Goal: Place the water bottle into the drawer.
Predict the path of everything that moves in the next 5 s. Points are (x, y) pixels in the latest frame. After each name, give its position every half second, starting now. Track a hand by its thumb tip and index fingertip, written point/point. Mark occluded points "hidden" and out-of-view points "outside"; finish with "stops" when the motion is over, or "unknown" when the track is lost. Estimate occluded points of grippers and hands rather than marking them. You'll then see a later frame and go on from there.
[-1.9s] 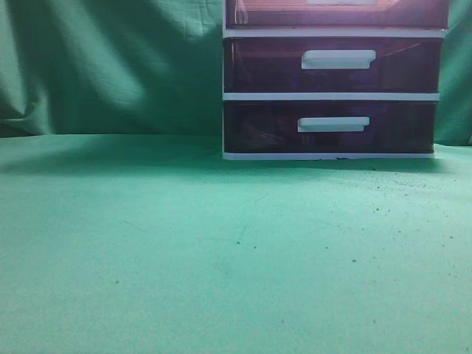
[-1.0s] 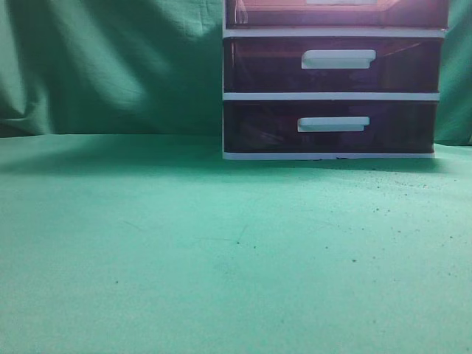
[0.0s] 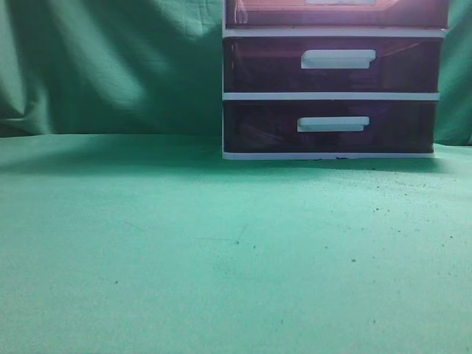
translucent purple drawer with white handle: (336, 10) (336, 10) (336, 10) (336, 10) (336, 10) (336, 10) (336, 10) (336, 10) (336, 10) (337, 10) (349, 6)
hand: outside outside outside outside outside outside outside outside (370, 30)/(336, 3) (372, 30)/(340, 0) (423, 9)/(407, 0)

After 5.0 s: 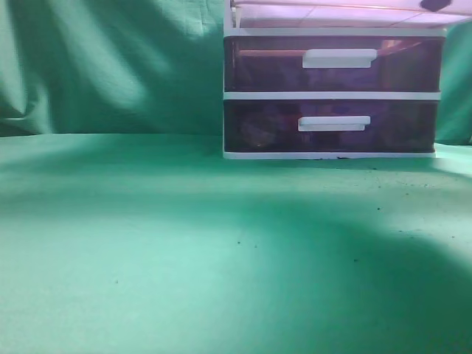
translucent purple drawer with white handle: (350, 6) (352, 5) (353, 5) (353, 5) (353, 6) (353, 6) (353, 6) (353, 6) (352, 6) (345, 7) (340, 9)
clear water bottle: hidden hidden hidden hidden (279, 3) (279, 3) (291, 3) (323, 3) (348, 4) (336, 7) (328, 10)
hand: (428, 7)/(413, 0) outside outside outside outside outside outside outside outside outside (376, 26)/(348, 4)

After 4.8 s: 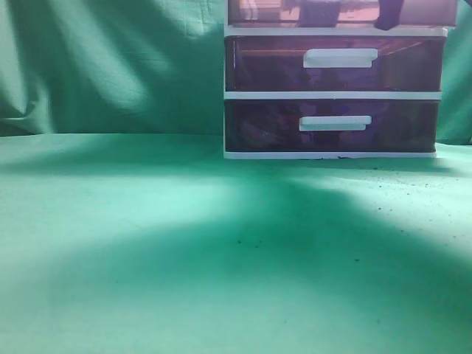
hand: (381, 26)/(354, 0) (369, 27)/(339, 9) outside outside outside outside outside outside outside outside outside

